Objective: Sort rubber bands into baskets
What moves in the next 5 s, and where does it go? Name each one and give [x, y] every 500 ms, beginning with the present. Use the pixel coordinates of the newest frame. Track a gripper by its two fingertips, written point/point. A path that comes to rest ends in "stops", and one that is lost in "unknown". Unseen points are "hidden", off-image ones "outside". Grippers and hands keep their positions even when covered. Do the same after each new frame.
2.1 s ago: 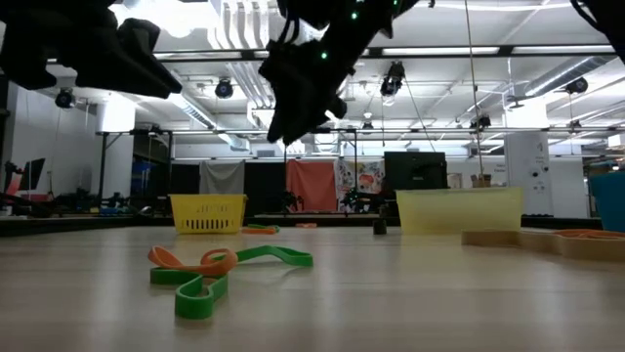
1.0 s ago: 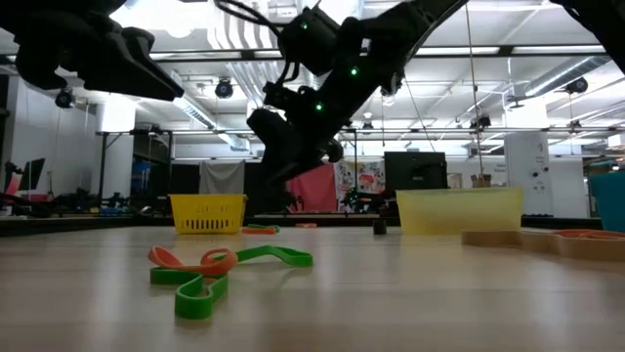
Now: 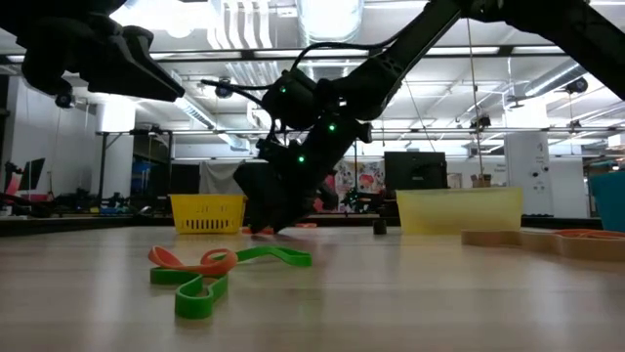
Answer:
orange rubber band: [258, 231] [258, 231] [364, 175] [470, 119] hidden hidden hidden hidden hidden hidden hidden
robot's right gripper: [257, 229]/[273, 229] [272, 230]/[272, 230] [315, 205]/[315, 205] [438, 94]/[438, 94] outside outside [610, 119]/[618, 118] [551, 157]/[542, 161] [615, 224]/[592, 218] [601, 237]/[587, 232] [570, 218]/[570, 218]

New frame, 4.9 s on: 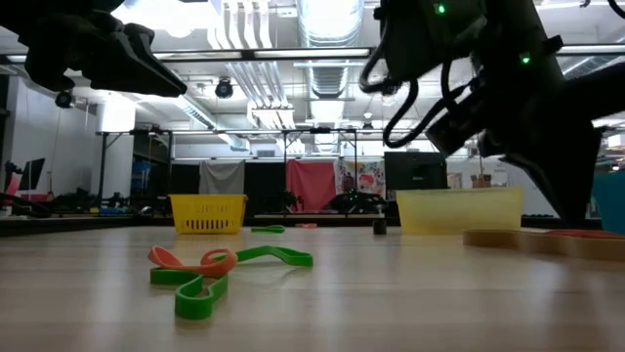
orange rubber band: [585, 235] [585, 235] [585, 235] [581, 235] [569, 189] [557, 142] [547, 106] hidden hidden hidden hidden
robot's left gripper: [185, 91]/[180, 94] [185, 91]/[180, 94] [185, 91]/[180, 94] [185, 91]/[180, 94] [185, 91]/[180, 95] [185, 91]/[180, 95] [185, 90]/[180, 93] [185, 89]/[181, 92] [185, 88]/[181, 89] [158, 84]/[147, 73] [165, 101]/[152, 89]
robot's right gripper: [578, 222]/[577, 222] [553, 219]/[548, 218] [550, 229]/[529, 223] [556, 241]/[543, 237] [544, 223]/[543, 223] [494, 147]/[493, 147] [550, 82]/[550, 82] outside [563, 119]/[569, 122] outside/[361, 13] [329, 38]/[331, 47]

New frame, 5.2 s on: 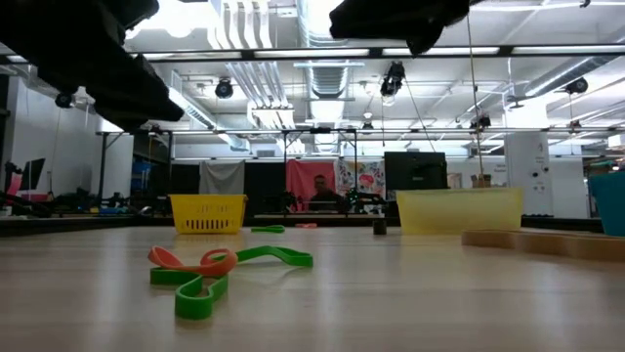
green rubber band: [264, 256] [264, 256] [264, 256] [264, 256] [261, 255] [251, 251] [194, 200] [86, 96] hidden hidden hidden
robot's left gripper: [177, 116]/[165, 104] [203, 139]/[194, 133] [252, 194]/[248, 194] [259, 216]/[255, 218] [267, 239]/[263, 242] [267, 260]/[267, 261] [264, 204]/[264, 204] [23, 21]/[23, 21] outside outside outside
robot's right gripper: [331, 22]/[332, 32] [371, 63]/[373, 64] [375, 73]/[375, 74] [375, 74]/[376, 75] [375, 75]/[376, 75] [375, 75]/[376, 75] [375, 75]/[376, 76] [375, 75]/[376, 76] [375, 75]/[376, 75] [375, 75]/[376, 75] [369, 72]/[370, 73]

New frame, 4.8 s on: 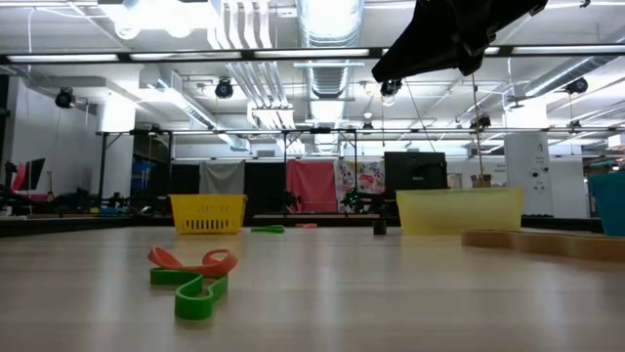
robot's left gripper: outside outside [6, 46]/outside [111, 56]/[106, 55] [115, 59]/[109, 59] [109, 82]/[103, 82] [105, 91]/[99, 91] [104, 98]/[98, 98] stops
robot's right gripper: [375, 74]/[375, 75] [348, 88]/[348, 89] [337, 109]/[338, 109] [345, 104]/[346, 104] [329, 131]/[329, 131] [305, 166]/[306, 166] [303, 191]/[303, 191] [313, 212]/[314, 212] [305, 214]/[310, 213] [303, 221]/[312, 220] [305, 226]/[308, 226]

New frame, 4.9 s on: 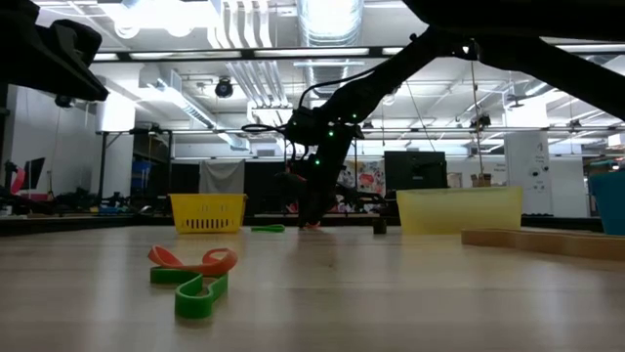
orange rubber band: [309, 225] [306, 205] [312, 152] [404, 90] [581, 117] hidden hidden hidden hidden hidden hidden
robot's left gripper: [104, 97]/[99, 97] [104, 96]/[99, 96] [104, 95]/[99, 95] [115, 91]/[111, 92] [121, 85]/[116, 86] [129, 79]/[125, 80] stops
robot's right gripper: [304, 227]/[310, 227] [307, 223]/[307, 223] [314, 153]/[314, 153] [412, 68]/[412, 69] outside outside outside [584, 99]/[594, 102] [477, 129]/[488, 133] [479, 200]/[490, 199] [477, 246]/[483, 243]

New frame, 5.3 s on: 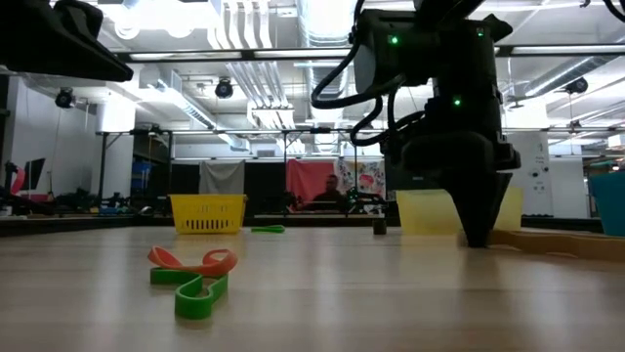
large tan rubber band: [545, 243] [433, 176] [312, 103] [377, 135] [412, 150] [430, 166] [439, 193] [439, 219] stops
robot's right gripper: [477, 247]/[477, 247] [379, 162]/[379, 162] [291, 56]/[291, 56] [359, 100]/[359, 100] [416, 118]/[416, 118] [443, 146]/[443, 146] [438, 150]/[438, 149] [435, 153]/[438, 148] [405, 158]/[410, 154] [352, 161]/[356, 161] [348, 175]/[356, 175]

